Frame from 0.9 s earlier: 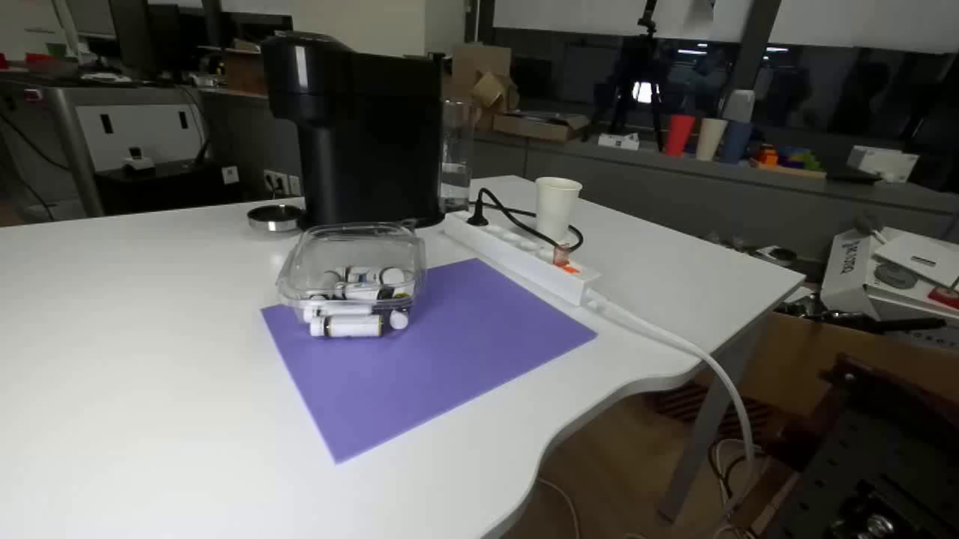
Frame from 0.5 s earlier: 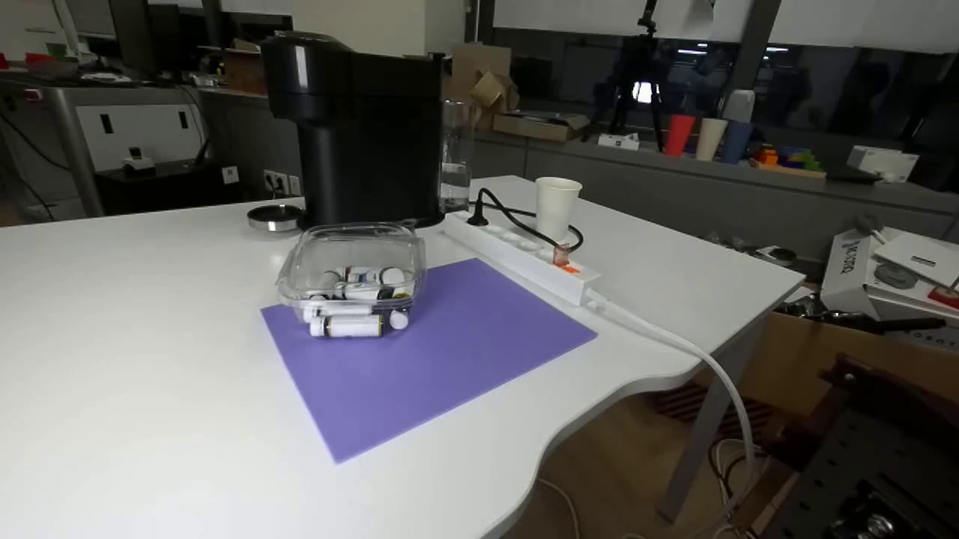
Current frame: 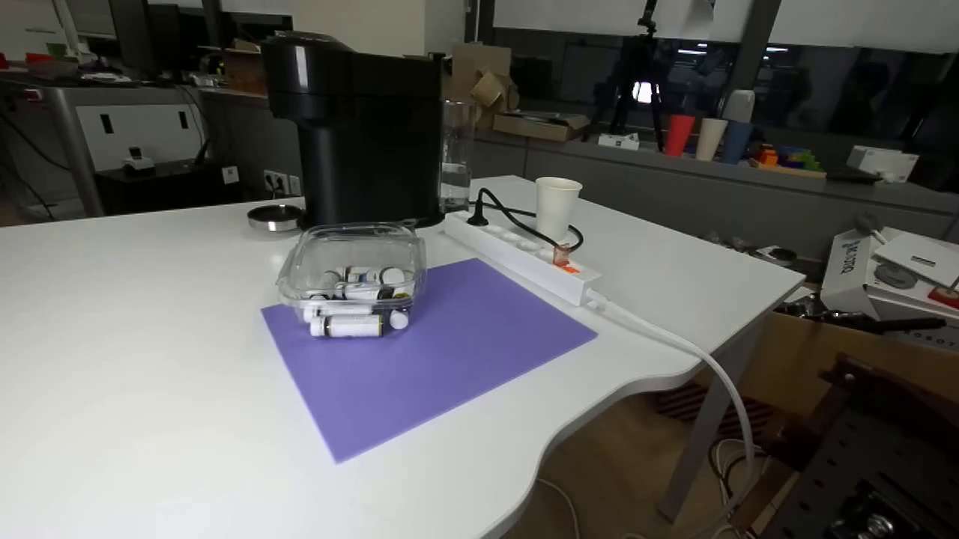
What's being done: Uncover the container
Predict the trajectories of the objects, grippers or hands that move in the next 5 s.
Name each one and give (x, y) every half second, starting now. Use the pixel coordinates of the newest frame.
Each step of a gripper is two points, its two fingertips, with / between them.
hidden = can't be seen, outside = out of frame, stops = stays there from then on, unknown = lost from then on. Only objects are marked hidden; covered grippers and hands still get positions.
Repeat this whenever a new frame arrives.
black robot gripper: outside outside (462, 42)/(529, 46) (457, 55)/(525, 59) (462, 94)/(526, 99) (458, 140)/(517, 147) (426, 164)/(480, 174) (400, 184)/(450, 197) (399, 203)/(447, 215) (393, 220)/(440, 230) (369, 222)/(414, 230)

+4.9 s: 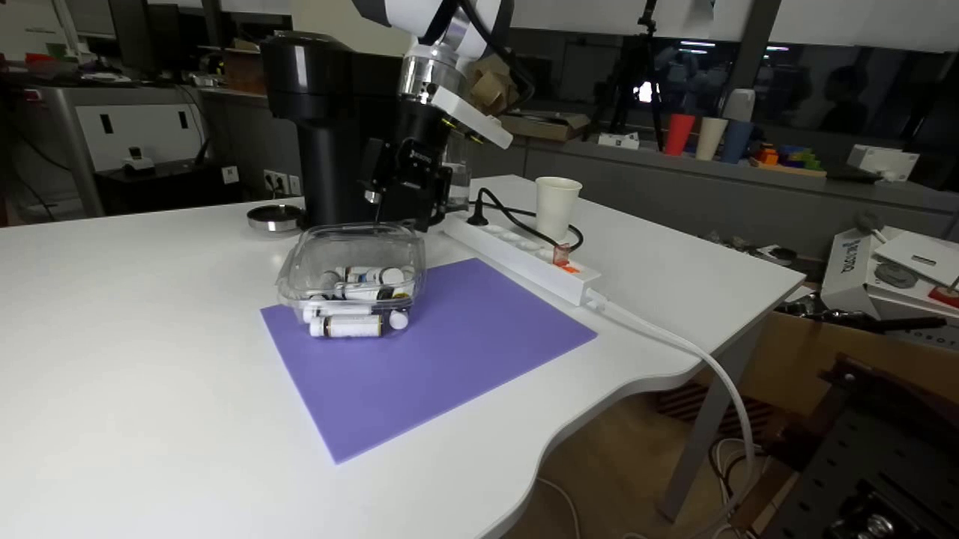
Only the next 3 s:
clear plastic hinged lid: (352, 259) (346, 249) (325, 228) (299, 207) (283, 211) (273, 214) (222, 227)
black robot gripper: (375, 226)/(420, 234) (352, 209)/(400, 220) (342, 168)/(391, 181) (299, 145)/(343, 160) (282, 142)/(319, 154) (270, 142)/(306, 149) (225, 126)/(277, 128)

